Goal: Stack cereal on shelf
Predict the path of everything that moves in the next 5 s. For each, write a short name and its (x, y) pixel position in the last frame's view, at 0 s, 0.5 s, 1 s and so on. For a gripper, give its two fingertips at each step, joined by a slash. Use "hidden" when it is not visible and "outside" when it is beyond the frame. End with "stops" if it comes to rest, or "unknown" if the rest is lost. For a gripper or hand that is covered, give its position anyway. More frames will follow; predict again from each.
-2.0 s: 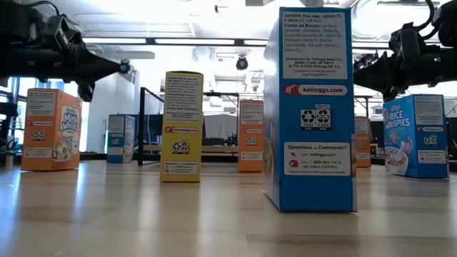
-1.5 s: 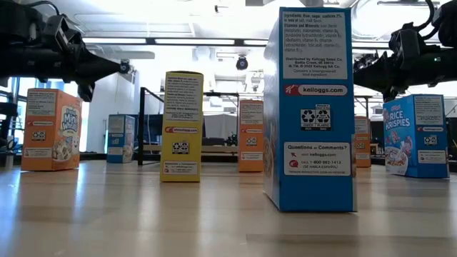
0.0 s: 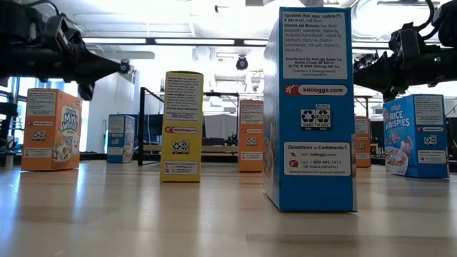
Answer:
robot's right gripper: (344, 80)/(344, 80) (344, 80)/(344, 80) (344, 80)/(344, 80) (345, 79)/(345, 79) (351, 67)/(352, 67) (343, 93)/(362, 100) (332, 114)/(357, 117) (335, 119)/(360, 120) (341, 117)/(365, 116) (347, 132)/(365, 130) (345, 116)/(356, 115)

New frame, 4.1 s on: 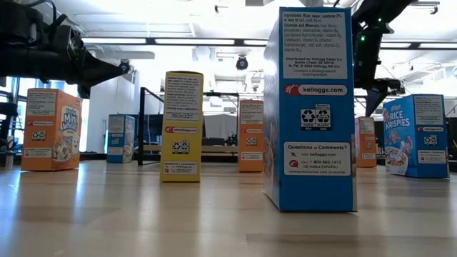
orange Mini-Wheats cereal box: (365, 142) hidden hidden hidden hidden (226, 124) stops
robot's right gripper: (341, 120)/(365, 119) (348, 133)/(364, 131) (341, 103)/(352, 101) (298, 48)/(306, 49) (237, 75)/(240, 76) (221, 113)/(222, 113) (219, 115)/(219, 115) (213, 113)/(215, 112) (208, 100)/(210, 98) (245, 101)/(245, 101) (237, 121)/(237, 121)

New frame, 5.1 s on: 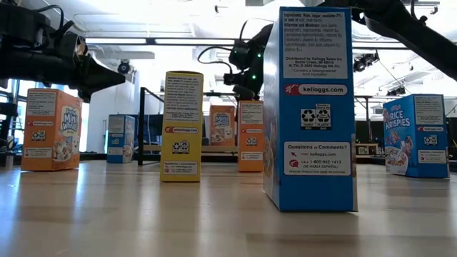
robot's right gripper: (234, 121)/(234, 121) (232, 115)/(232, 115) (212, 84)/(212, 84) (248, 43)/(248, 43) (350, 6)/(381, 27) outside outside outside outside outside (281, 26)/(287, 32)

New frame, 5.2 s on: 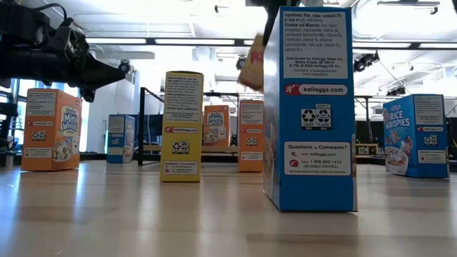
yellow Corn Pops cereal box: (261, 65) (255, 119) (251, 125) (247, 126) (246, 126) stops
robot's right gripper: (264, 48)/(266, 52) (257, 104)/(257, 104) (250, 112)/(251, 111) (243, 103)/(244, 101) (267, 105)/(267, 104) (258, 116)/(259, 116) (257, 110)/(258, 109) (290, 68)/(300, 72) (362, 65)/(386, 70) (397, 102)/(430, 102) (396, 112)/(424, 112)

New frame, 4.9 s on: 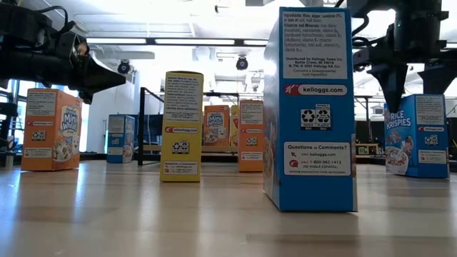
blue Rice Krispies cereal box: (416, 136) (402, 112) (311, 43) hidden hidden hidden hidden hidden hidden hidden hidden
robot's left gripper: (126, 81)/(126, 80) (126, 81)/(126, 80) (126, 81)/(126, 80) (126, 81)/(126, 80) (126, 81)/(126, 80) (126, 81)/(126, 80) (126, 81)/(126, 80) (126, 81)/(126, 80) (127, 68)/(127, 67) (119, 82)/(122, 79) (114, 106)/(129, 104)
robot's right gripper: (395, 112)/(426, 112) (393, 99)/(411, 99) outside/(307, 7) (272, 66)/(272, 66) (270, 107)/(268, 106) (268, 109)/(266, 108) (267, 109)/(265, 107) (265, 70)/(265, 70) (268, 52)/(268, 52) (291, 55)/(291, 55) (294, 65)/(294, 65)

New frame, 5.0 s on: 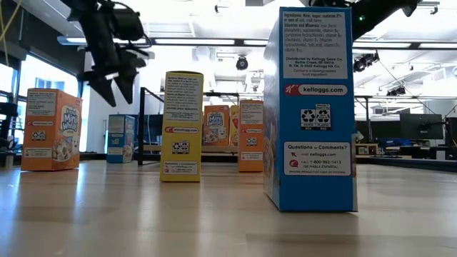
blue Rice Krispies cereal box: (121, 138) (122, 138) (121, 138) (120, 138) (121, 138) (122, 138) (122, 138) (122, 138) (122, 117) (151, 58) (189, 56)
robot's left gripper: (114, 106)/(129, 104) (112, 116)/(128, 116) (115, 116)/(130, 116) (111, 116)/(127, 116) (113, 117)/(128, 116) (112, 116)/(128, 116) (112, 117)/(132, 117) (112, 124)/(127, 126) (119, 101)/(127, 101) (142, 41)/(148, 38) (182, 39)/(184, 33)

